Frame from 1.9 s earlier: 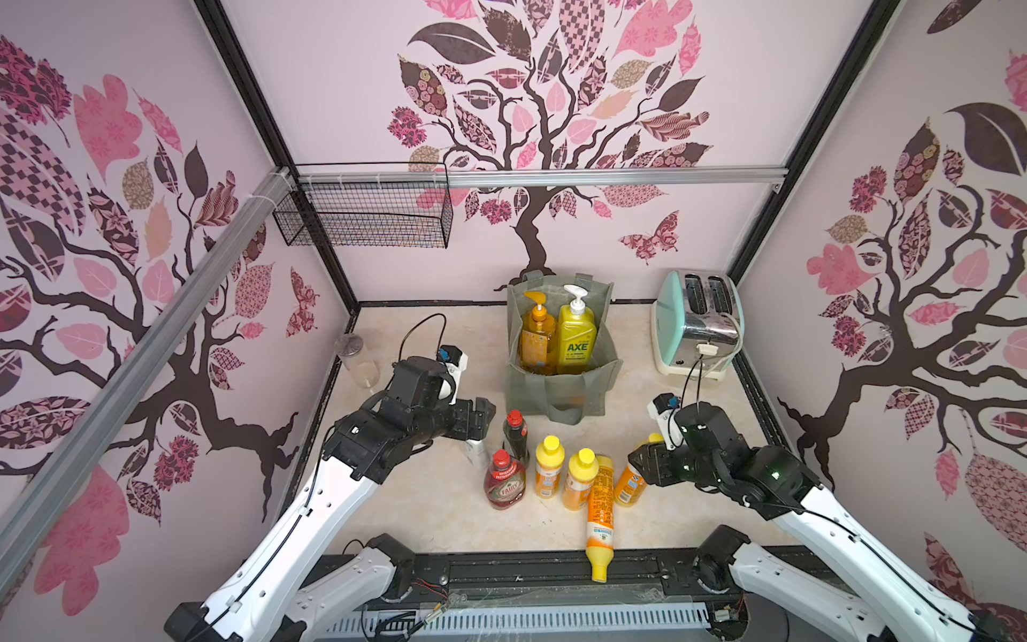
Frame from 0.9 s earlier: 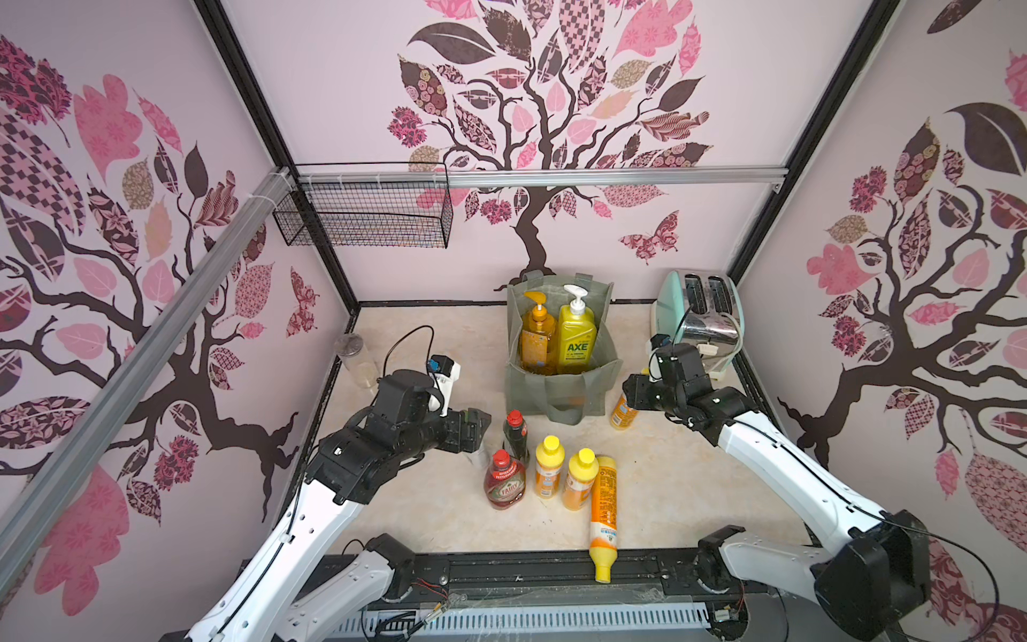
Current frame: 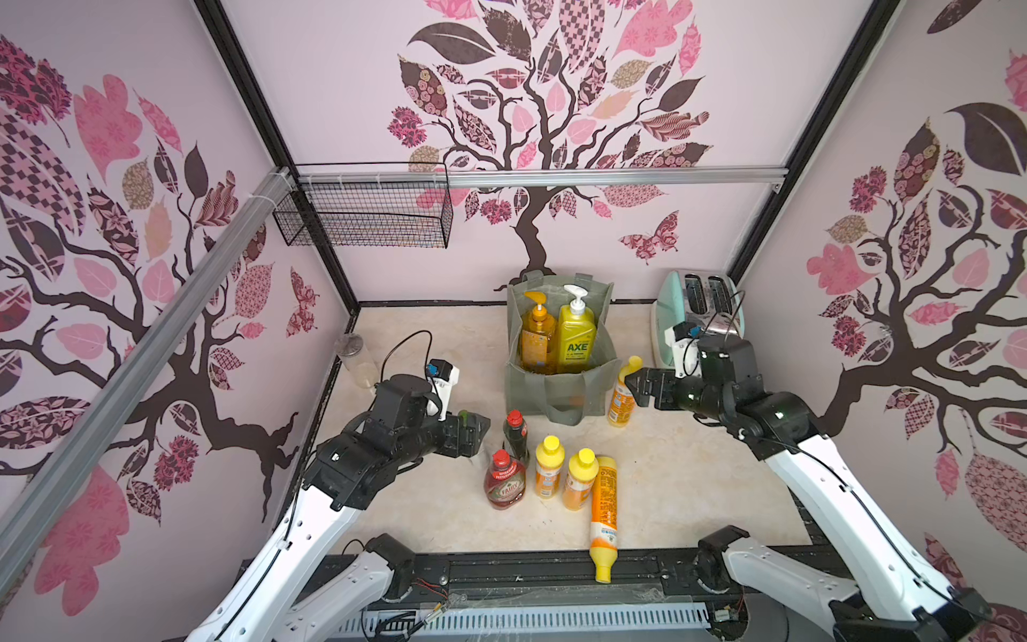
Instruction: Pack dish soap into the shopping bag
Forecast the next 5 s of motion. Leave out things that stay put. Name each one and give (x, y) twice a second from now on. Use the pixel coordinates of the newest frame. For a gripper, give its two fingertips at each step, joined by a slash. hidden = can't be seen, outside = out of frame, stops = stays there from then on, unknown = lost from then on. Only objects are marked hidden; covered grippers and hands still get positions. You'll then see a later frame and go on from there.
orange dish soap bottle with yellow cap: (603, 517) (603, 517) (603, 517) (606, 517) (614, 515) (620, 494) (636, 446) (643, 393) (603, 361) (558, 370) (549, 380)
robot's left gripper: (453, 416)/(490, 424) (454, 421)/(490, 429) (455, 425)/(491, 433) (454, 425)/(490, 434) (454, 426)/(490, 434) (453, 425)/(489, 434) (464, 424)/(496, 436) (480, 411)/(506, 424) (518, 369)/(541, 383) (545, 352)/(565, 368) (550, 359)/(565, 374)
robot's right gripper: (627, 378)/(661, 377) (616, 472)/(647, 472) (598, 472)/(627, 474) (591, 478)/(618, 478) (601, 475)/(622, 475) (609, 453)/(629, 453) (626, 420)/(646, 419) (658, 365)/(679, 365) (615, 314)/(632, 311) (559, 336)/(566, 333) (552, 342)/(554, 338)

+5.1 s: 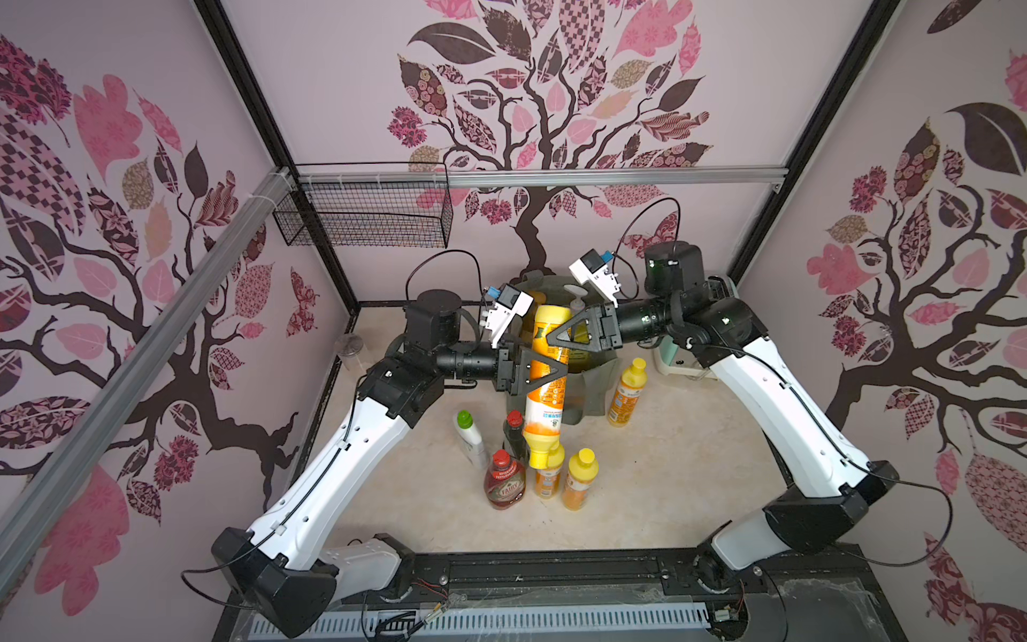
orange dish soap bottle with yellow cap: (547, 382) (544, 381) (524, 369) (513, 340) (502, 305) (502, 292) (512, 290) (518, 288) (515, 291) (508, 304) (549, 293)
robot's left gripper: (552, 358)/(566, 371) (557, 364)/(562, 368) (530, 355)/(537, 348) (520, 332)/(518, 315) (504, 294)/(495, 276) (502, 282)/(491, 264) (521, 276)/(510, 258) (520, 275)/(508, 256) (517, 279)/(500, 256) (511, 311)/(484, 269) (459, 335)/(477, 316)
robot's right gripper: (551, 344)/(552, 341) (550, 345)/(552, 337) (609, 370)/(632, 328) (578, 391)/(601, 340) (558, 391)/(578, 330) (524, 373)/(546, 302) (515, 355)/(543, 285) (508, 327)/(530, 275) (507, 319)/(526, 277) (501, 311)/(511, 286) (549, 265)/(563, 248)

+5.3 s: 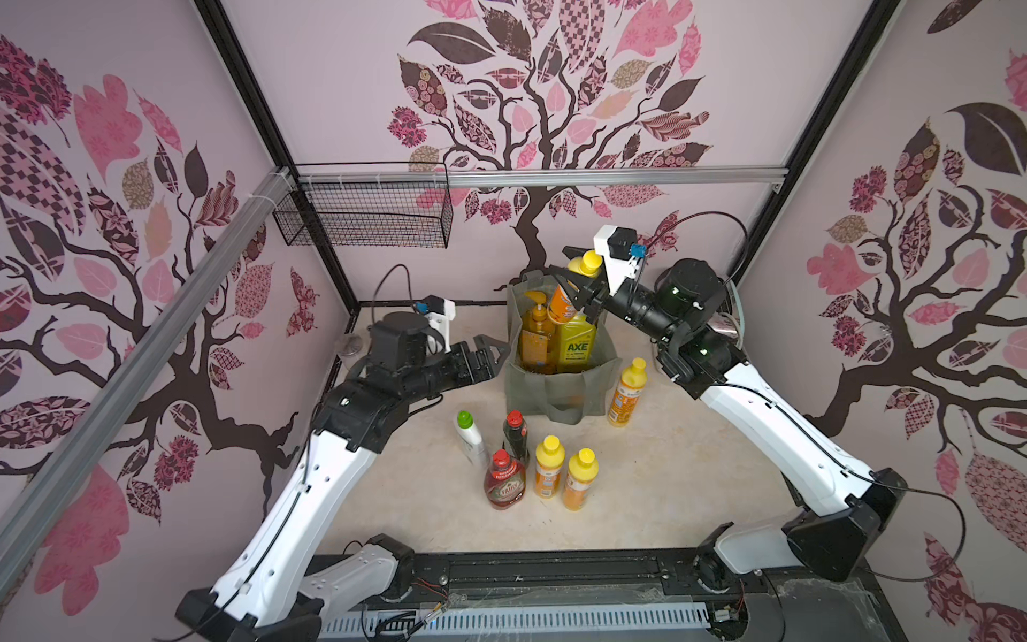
orange dish soap bottle with yellow cap: (571, 287) (566, 313) (562, 335) (560, 344) (560, 348) (560, 350) stops
robot's left gripper: (473, 358)/(508, 348) (487, 363)/(514, 363) (501, 367)/(510, 367) (506, 368)/(516, 368) (506, 372)/(521, 372) (507, 372)/(522, 372) (503, 366)/(523, 366) (495, 358)/(526, 359) (500, 361)/(527, 363) (513, 360)/(534, 363) (518, 354)/(519, 354)
robot's right gripper: (559, 267)/(572, 250) (545, 293)/(557, 279) (544, 308)/(555, 298) (542, 317)/(553, 307) (541, 326)/(552, 318) (537, 326)/(557, 312) (559, 281)/(596, 261) (638, 328)/(676, 317) (604, 349)/(624, 342) (604, 350)/(618, 345) (608, 344)/(608, 344)

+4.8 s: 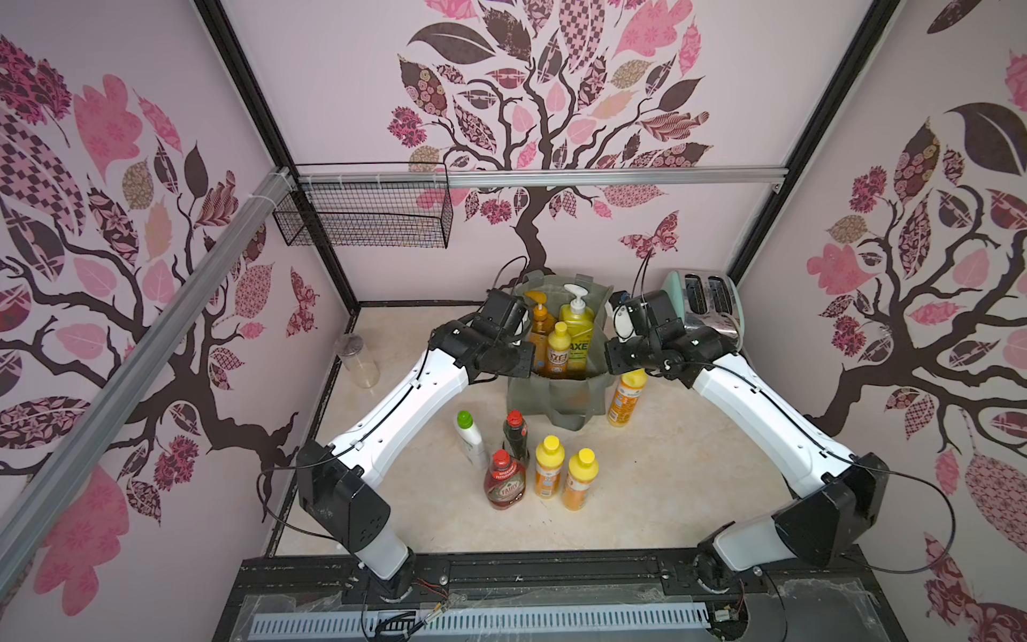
orange dish soap bottle with yellow cap: (627, 395) (627, 395) (627, 395) (627, 395) (627, 395) (632, 389) (654, 361) (661, 340) (625, 334) (608, 327) (594, 336)
robot's left gripper: (521, 360)/(522, 360) (513, 350)/(519, 351) (485, 367)/(517, 371) (453, 380)/(489, 384) (456, 386)/(490, 390) (458, 390)/(491, 394) (460, 397)/(493, 400) (459, 399)/(492, 403) (460, 400)/(493, 404) stops
robot's right gripper: (608, 349)/(608, 349) (609, 343)/(619, 341) (638, 351)/(667, 344) (629, 371)/(656, 365) (625, 362)/(644, 359) (632, 362)/(643, 360) (661, 338)/(673, 336) (693, 302)/(706, 299) (662, 291)/(672, 286) (630, 277)/(641, 273) (591, 298)/(602, 293)

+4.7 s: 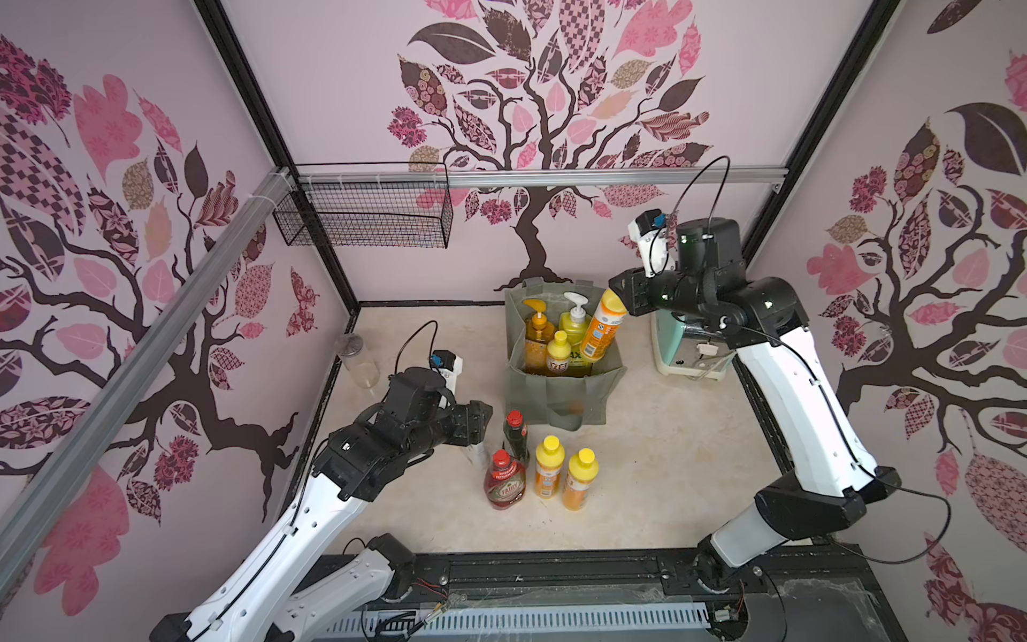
orange dish soap bottle with yellow cap: (603, 324) (587, 343) (584, 348) stops
robot's left gripper: (460, 408)/(492, 411) (458, 410)/(490, 413) (457, 412)/(489, 415) (457, 413)/(489, 416) (457, 414)/(489, 417) (459, 412)/(490, 415) (435, 412)/(468, 417) (434, 423)/(467, 428) stops
robot's right gripper: (614, 280)/(626, 276) (588, 305)/(599, 300) (583, 317)/(593, 312) (581, 328)/(591, 324) (579, 330)/(597, 324) (589, 290)/(624, 282) (612, 384)/(634, 369) (603, 437)/(620, 420) (588, 461)/(609, 438) (576, 468)/(594, 447) (571, 461)/(585, 445)

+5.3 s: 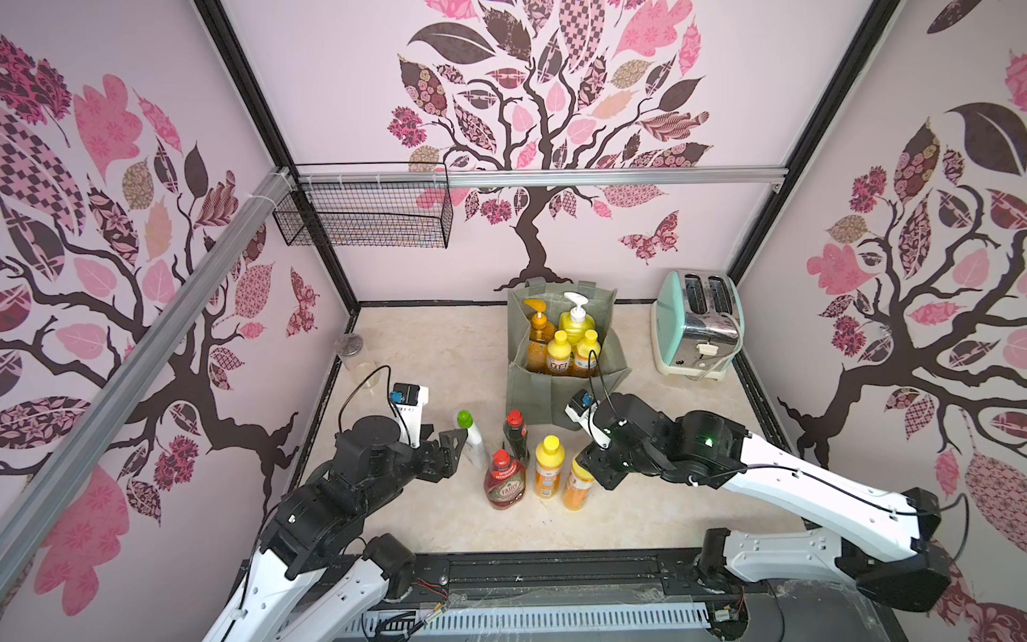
orange dish soap bottle with yellow cap: (579, 480) (594, 478) (601, 419) (589, 375) (584, 318) (552, 329) (539, 338) (537, 348) (535, 354) stops
robot's left gripper: (435, 427)/(468, 433) (434, 428)/(468, 433) (453, 410)/(486, 416) (505, 373)/(531, 377) (515, 382)/(526, 384) (507, 375)/(525, 378) (510, 358)/(528, 359) (520, 361)/(521, 361) (519, 361)/(521, 362) (515, 363)/(524, 364) (484, 365)/(509, 371)
robot's right gripper: (575, 460)/(587, 447) (593, 456)/(602, 447) (608, 395)/(619, 384) (605, 353)/(616, 341) (603, 286)/(617, 276) (549, 291)/(560, 282) (534, 303)/(544, 295) (527, 327)/(536, 320) (530, 332)/(539, 325) (521, 334)/(543, 318) (566, 312)/(599, 287)

